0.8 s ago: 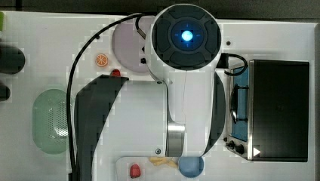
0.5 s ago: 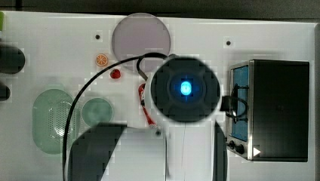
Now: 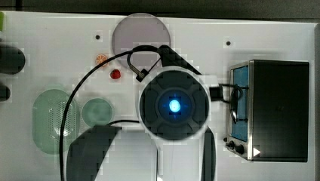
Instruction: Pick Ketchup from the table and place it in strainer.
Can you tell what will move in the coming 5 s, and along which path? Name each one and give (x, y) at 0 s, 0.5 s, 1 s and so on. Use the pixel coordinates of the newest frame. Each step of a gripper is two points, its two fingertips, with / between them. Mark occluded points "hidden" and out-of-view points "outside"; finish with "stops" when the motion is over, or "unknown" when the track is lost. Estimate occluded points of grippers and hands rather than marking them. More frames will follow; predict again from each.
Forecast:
red ketchup bottle: hidden (149, 103) hidden hidden hidden (150, 99) (145, 97) (127, 100) (91, 108) (59, 114) (59, 117)
gripper: (178, 102)/(151, 81) (170, 101)/(144, 95) (164, 95)/(141, 98) (160, 102)/(139, 106) (158, 105)/(143, 108) (159, 101)/(146, 103) (160, 96)/(144, 99) (141, 101)/(123, 104) (95, 112)/(78, 114) (63, 120)/(46, 121) (62, 124)/(44, 122)

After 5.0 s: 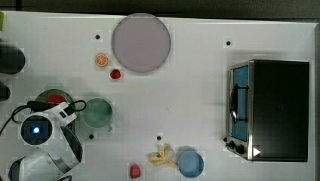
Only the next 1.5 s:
gripper: (63, 124)/(44, 122) (66, 119)/(41, 115) (88, 102)/(62, 94) (154, 101)/(131, 81)

